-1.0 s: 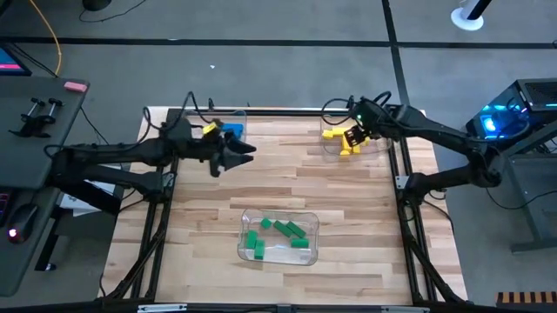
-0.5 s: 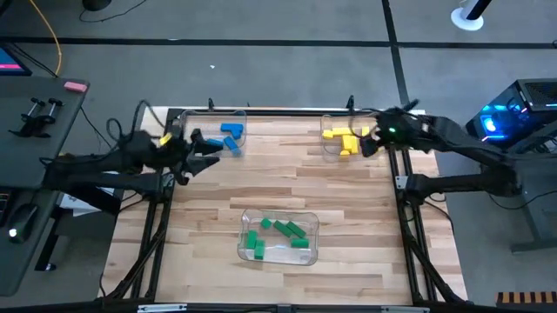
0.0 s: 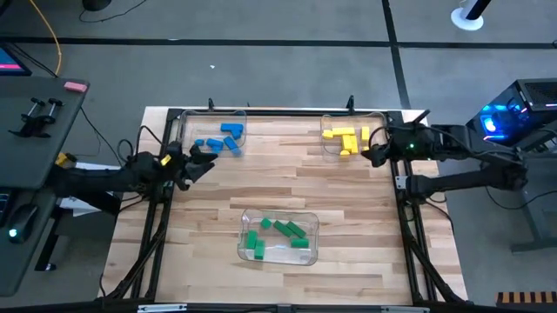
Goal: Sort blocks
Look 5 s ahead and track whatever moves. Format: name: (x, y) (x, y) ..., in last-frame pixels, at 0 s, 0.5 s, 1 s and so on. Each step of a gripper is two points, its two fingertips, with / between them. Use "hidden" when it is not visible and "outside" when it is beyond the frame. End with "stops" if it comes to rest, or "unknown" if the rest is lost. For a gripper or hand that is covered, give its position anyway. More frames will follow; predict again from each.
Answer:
robot's left gripper: (218, 156)/(215, 164) (222, 160)/(220, 165) (222, 160)/(220, 165) (222, 160)/(220, 165) (222, 160)/(220, 165) (222, 161)/(221, 166) (218, 165)/(214, 171) (218, 165)/(218, 179) (220, 172)/(219, 185) stops
robot's right gripper: (361, 153)/(373, 149) (361, 180)/(370, 172) (344, 184)/(338, 173) (339, 192)/(337, 183) (347, 196)/(347, 187) (353, 189)/(350, 180) stops

